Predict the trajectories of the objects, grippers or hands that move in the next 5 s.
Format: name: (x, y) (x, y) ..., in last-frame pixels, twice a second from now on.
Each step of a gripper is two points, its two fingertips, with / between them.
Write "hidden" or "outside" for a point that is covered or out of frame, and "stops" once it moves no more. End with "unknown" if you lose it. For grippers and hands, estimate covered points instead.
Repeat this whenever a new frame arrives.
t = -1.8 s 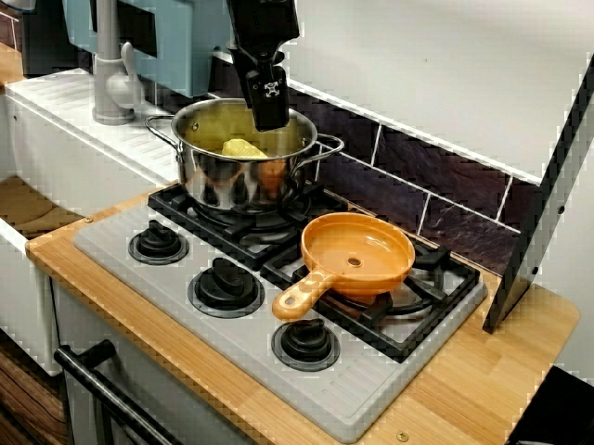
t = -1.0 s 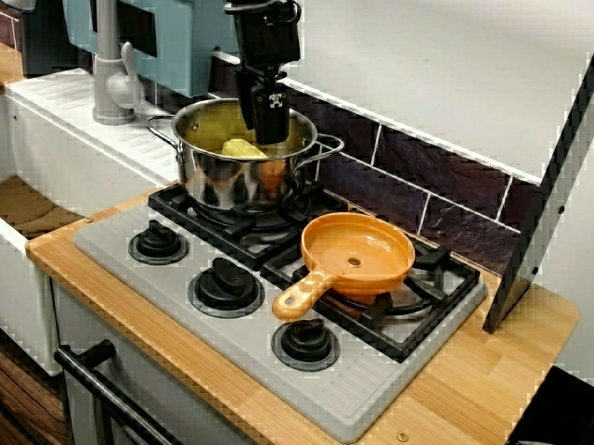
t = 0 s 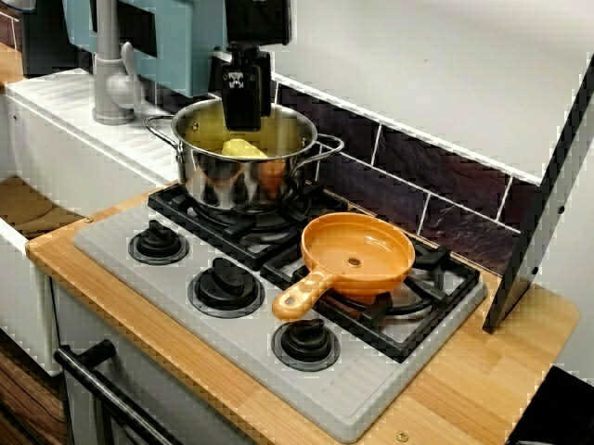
black robot gripper: (243, 129)/(256, 115) (258, 126)/(268, 113) (272, 124)/(281, 112) (279, 119)/(285, 108) (264, 111)/(270, 99) (262, 102)/(269, 89) (252, 78)/(263, 60) (233, 92)/(247, 71) (216, 103)/(229, 78) (219, 112)/(229, 87) (224, 127)/(232, 101)

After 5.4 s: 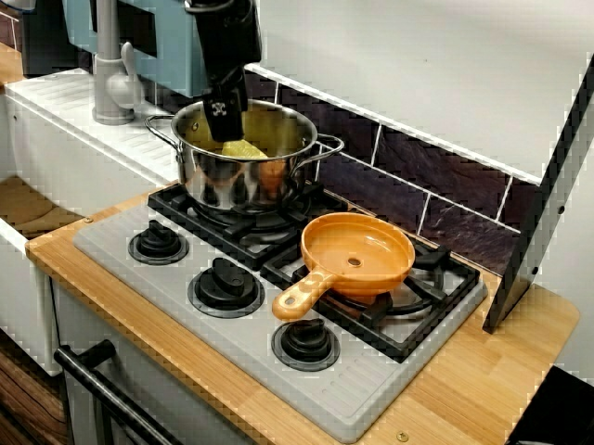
stainless steel pot: (244, 156) (245, 155) (248, 153) (252, 148) (252, 146) (251, 146) (245, 148) (239, 149) stops
yellow corn cob: (250, 159) (251, 159) (255, 159) (260, 154) (259, 151) (258, 150) (254, 151) (250, 150) stops
black robot gripper: (227, 139)/(235, 112) (229, 176)/(237, 146) (239, 178)/(243, 150) (245, 171)/(247, 147) (230, 159)/(234, 140) (218, 144)/(223, 130) (215, 158)/(220, 142) (216, 175)/(220, 157) (218, 176)/(221, 157) (213, 149)/(216, 133) (212, 107)/(214, 95)

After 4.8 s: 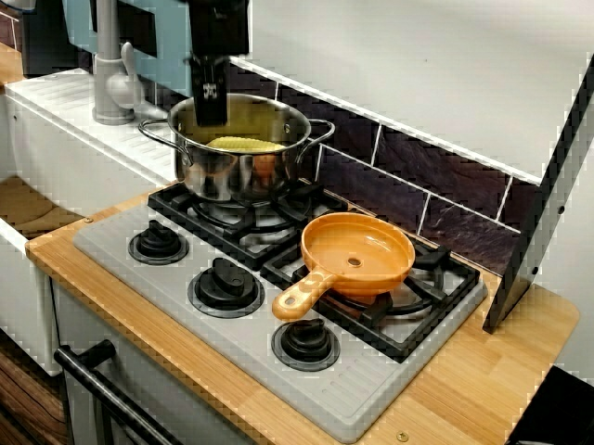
stainless steel pot: (238, 148) (238, 148) (238, 148) (238, 148) (238, 148) (238, 148) (238, 148) (238, 147) (238, 146) (228, 146) (225, 149)
yellow corn cob: (247, 153) (247, 153) (247, 153) (247, 153) (247, 153) (247, 153) (247, 153) (248, 152) (249, 152) (238, 152) (226, 149)
black robot gripper: (212, 124)/(214, 111) (214, 108)/(217, 96) (220, 115)/(224, 101) (227, 128)/(233, 110) (235, 141)/(242, 119) (240, 146)/(248, 122) (250, 150)/(256, 126) (254, 161)/(261, 136) (253, 170)/(260, 144) (243, 167)/(249, 144) (230, 158)/(237, 135)

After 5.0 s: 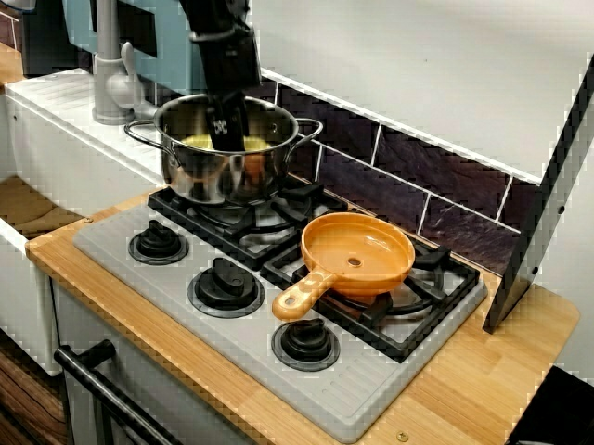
yellow corn cob: (226, 149) (218, 112) (218, 92) (234, 72) (265, 93) (304, 135) (321, 180) (333, 216) (333, 238) stops
black robot gripper: (230, 158)/(237, 135) (224, 116)/(230, 96) (224, 95)/(230, 76) (243, 74)/(248, 55) (273, 97)/(278, 77) (310, 141)/(315, 118) (329, 189)/(334, 163) (344, 227)/(348, 201) (349, 256)/(353, 222) (326, 248)/(332, 213) (301, 201)/(306, 171)

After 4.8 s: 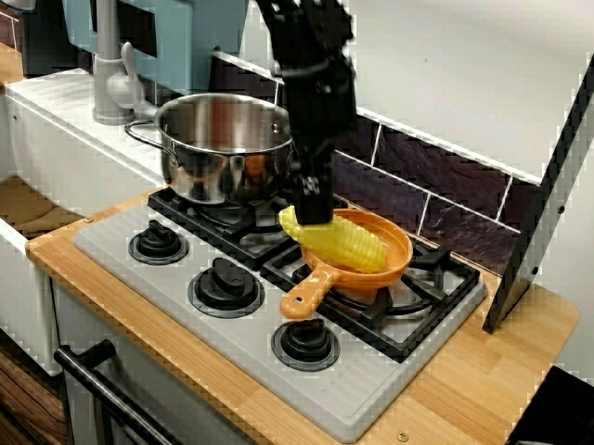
stainless steel pot: (225, 149) (225, 149) (225, 149) (225, 149) (225, 149) (225, 149) (225, 149) (224, 149) (213, 151) (207, 153) (207, 154)
black robot gripper: (315, 222)/(320, 190) (280, 169)/(285, 142) (245, 115)/(251, 94) (239, 87)/(242, 70) (231, 91)/(232, 73) (219, 113)/(218, 93) (225, 145)/(223, 123) (236, 172)/(232, 150) (235, 182)/(234, 162) (232, 182)/(233, 163) (226, 145)/(229, 127)

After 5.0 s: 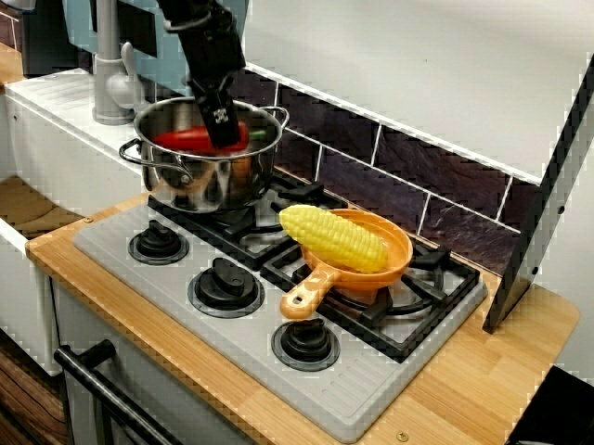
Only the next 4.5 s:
yellow corn cob: (333, 238) (333, 238) (333, 238) (333, 238) (333, 238) (333, 238) (333, 238) (328, 245) (315, 252) (308, 253)
red chili pepper: (208, 138) (211, 114) (224, 103) (252, 112) (284, 128) (320, 157) (342, 189) (352, 215) (346, 230) (341, 233)
orange frying pan: (349, 259) (349, 259) (349, 259) (349, 259) (349, 259) (349, 259) (349, 259) (344, 267) (330, 272) (323, 273)
black robot gripper: (226, 145)/(229, 127) (228, 119)/(232, 102) (241, 108)/(244, 91) (270, 118)/(273, 100) (303, 137)/(306, 117) (339, 168)/(342, 148) (361, 204)/(364, 181) (372, 232)/(374, 208) (369, 250)/(372, 222) (363, 254)/(366, 224)

